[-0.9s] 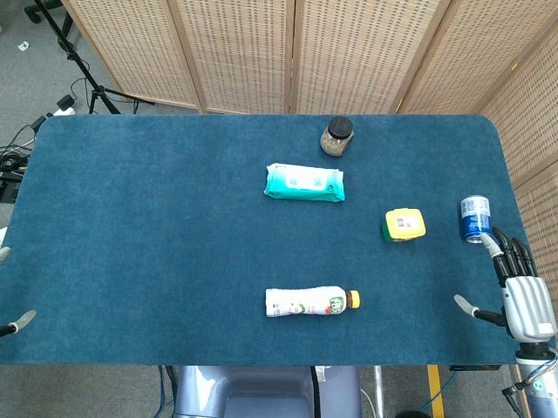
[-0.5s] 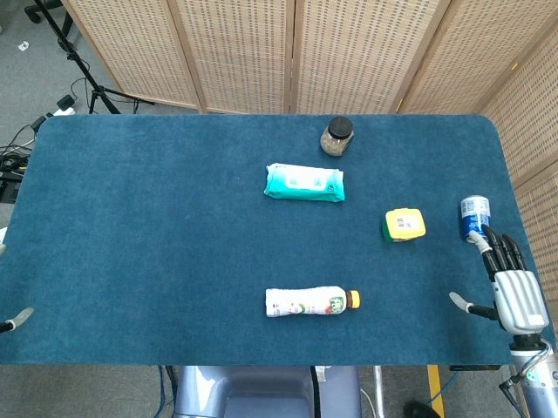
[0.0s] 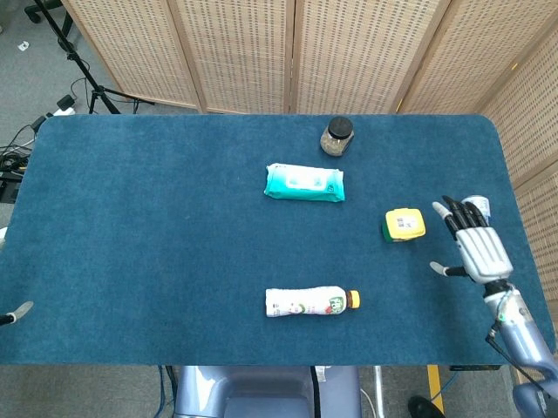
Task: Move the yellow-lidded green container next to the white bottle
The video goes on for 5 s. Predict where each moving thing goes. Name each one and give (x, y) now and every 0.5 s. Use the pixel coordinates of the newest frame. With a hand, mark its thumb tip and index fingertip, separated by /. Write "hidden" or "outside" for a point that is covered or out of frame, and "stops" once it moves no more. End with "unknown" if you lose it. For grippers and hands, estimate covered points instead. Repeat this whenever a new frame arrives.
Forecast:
yellow-lidded green container: (404, 225) (404, 225) (401, 226) (400, 231) (397, 258) (390, 281) (384, 263) (384, 263) (384, 263) (378, 264) (392, 276)
left robot hand: (33, 302)/(4, 240) (34, 298)/(5, 237) (34, 297)/(5, 236) (35, 297)/(7, 236) (35, 298)/(8, 237) (35, 298)/(7, 237) (36, 299)/(8, 237) (36, 299)/(9, 237) (36, 299)/(9, 237) (38, 300)/(13, 238) (44, 302)/(20, 239)
right robot hand: (430, 263)/(432, 203) (413, 247)/(405, 192) (403, 245)/(397, 203) (397, 248)/(391, 212) (394, 274)/(387, 237) (394, 297)/(382, 254) (400, 280)/(382, 226) (400, 283)/(380, 229) (388, 285)/(364, 235) (380, 282)/(366, 246) (395, 294)/(379, 257)

